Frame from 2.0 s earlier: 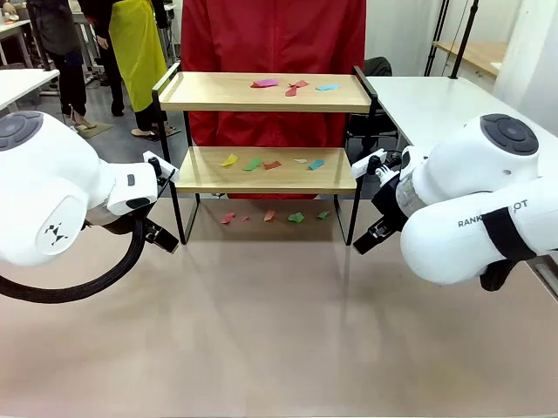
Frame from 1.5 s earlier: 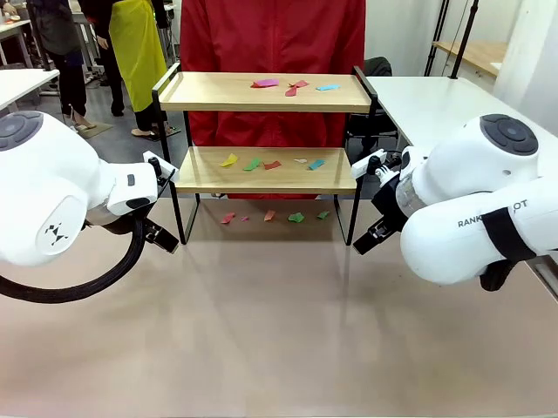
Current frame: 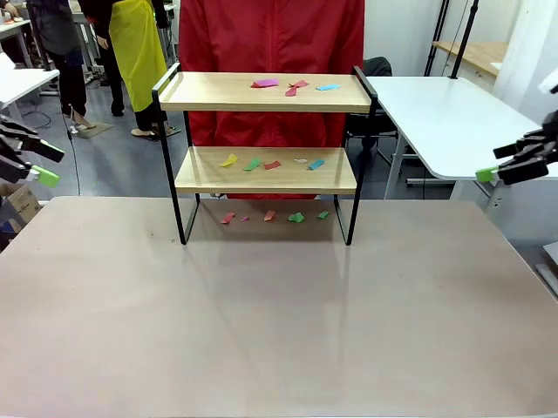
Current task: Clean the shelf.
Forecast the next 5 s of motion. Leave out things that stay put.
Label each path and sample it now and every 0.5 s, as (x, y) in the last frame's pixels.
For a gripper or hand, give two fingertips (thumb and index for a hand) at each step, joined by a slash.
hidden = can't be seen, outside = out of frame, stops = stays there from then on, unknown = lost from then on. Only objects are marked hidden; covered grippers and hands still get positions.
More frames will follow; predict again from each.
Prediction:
robot's left gripper: (56, 184)/(63, 160) (48, 197)/(56, 173) (46, 194)/(55, 170) (35, 170)/(48, 150) (33, 179)/(44, 157) (38, 185)/(50, 162) (34, 182)/(46, 159) (24, 172)/(37, 148) (16, 164)/(29, 140) stops
robot's right gripper: (496, 157)/(480, 176) (506, 166)/(496, 185) (508, 163)/(496, 180) (521, 148)/(512, 162) (515, 152)/(508, 168) (513, 159)/(506, 177) (514, 158)/(506, 175) (519, 150)/(510, 167) (524, 141)/(515, 158) stops

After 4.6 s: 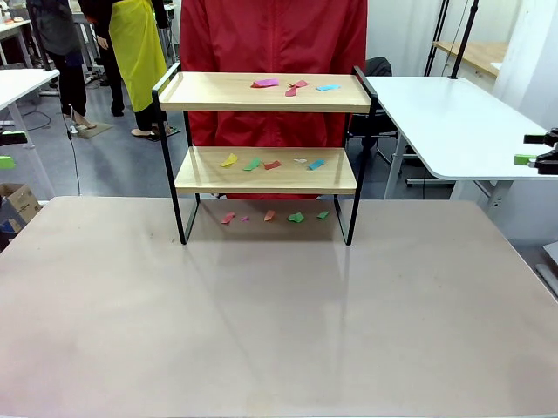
turquoise microfiber duster: hidden hidden (152, 95) (153, 100) (153, 104) (145, 103) (140, 103) (137, 103) stops
human hand: outside outside (131, 87)/(137, 108) (133, 94)/(140, 114) (133, 101)/(141, 120) (126, 105)/(134, 123) (121, 108)/(129, 126) (117, 110)/(126, 128) stops
robot's left gripper: (15, 164)/(27, 139) (15, 164)/(27, 139) (15, 164)/(27, 139) (15, 164)/(27, 139) (15, 164)/(27, 139) (16, 160)/(28, 136) (15, 81)/(16, 68) (58, 58)/(37, 45) (81, 68)/(51, 50) (82, 67)/(52, 49) (95, 94)/(59, 79)

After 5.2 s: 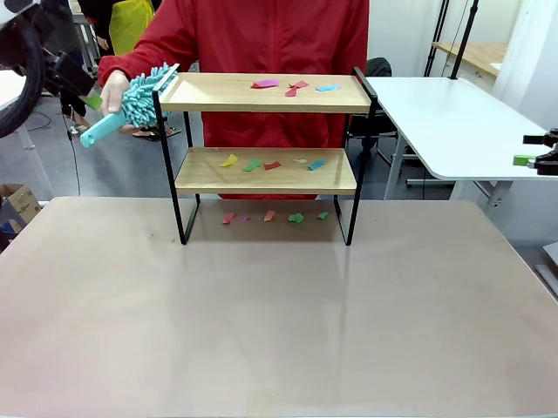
turquoise microfiber duster: (133, 104) (133, 104) (133, 104) (133, 104) (136, 105) (139, 106) (137, 109) (127, 115) (111, 125) (79, 153) (77, 188)
human hand: (113, 111)/(123, 131) (113, 112)/(123, 132) (112, 112)/(123, 132) (112, 113)/(123, 132) (113, 111)/(117, 127) (114, 109)/(112, 121) (115, 108)/(108, 118) outside outside outside outside
robot's left gripper: (98, 107)/(62, 93) (107, 127)/(72, 117) (115, 142)/(80, 133) (112, 141)/(86, 135) (105, 141)/(98, 139) (104, 141)/(99, 139) (102, 142)/(97, 141) (104, 142)/(99, 141) (43, 143)/(37, 140) outside outside

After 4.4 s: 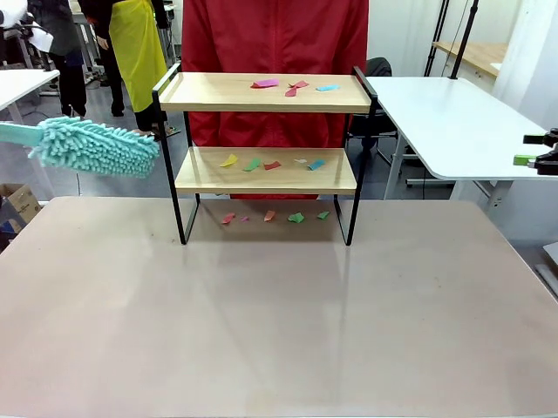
turquoise microfiber duster: (79, 146) (78, 181) (76, 215) (74, 250) (73, 248) (73, 248) (73, 248) (73, 248) (77, 248) (95, 245) (161, 234)

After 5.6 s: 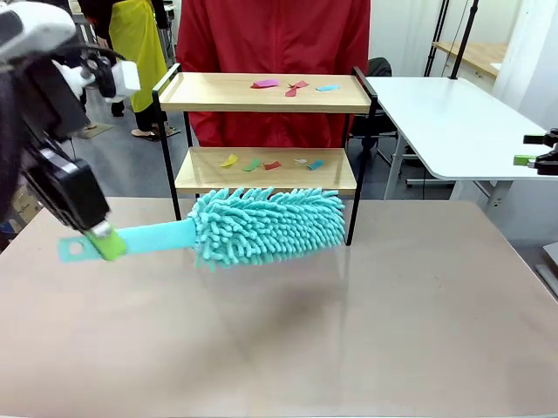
turquoise microfiber duster: (226, 230) (241, 245) (240, 241) (267, 246) (286, 246) (306, 245) (315, 245) (318, 244) (322, 238) (325, 230) (326, 229)
robot's left gripper: (111, 251)/(108, 250) (159, 280)/(153, 279) (159, 276)/(153, 274) (204, 287)/(197, 286) (254, 297)/(247, 297) (278, 288)/(270, 288) (291, 285)/(283, 286) (309, 292)/(302, 293) (323, 287)/(316, 288) (327, 272)/(321, 273) (333, 270)/(326, 272)

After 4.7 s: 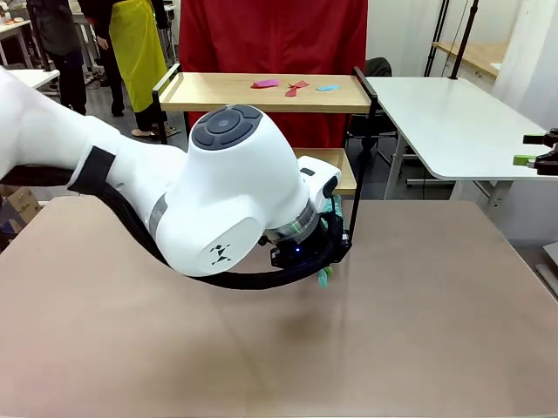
turquoise microfiber duster: (325, 226) (327, 230) (328, 234) (329, 236) (313, 232) (296, 230) (277, 231) (255, 230) (233, 230) (211, 228) (209, 226)
robot's left gripper: (330, 270)/(324, 271) (333, 271)/(327, 273) (342, 285)/(335, 286) (343, 287)/(337, 288) (325, 280)/(319, 281) (305, 278)/(299, 279) (281, 278)/(275, 279) (253, 280)/(247, 280) (228, 277)/(222, 278) (196, 276)/(190, 276) (196, 267)/(189, 268)

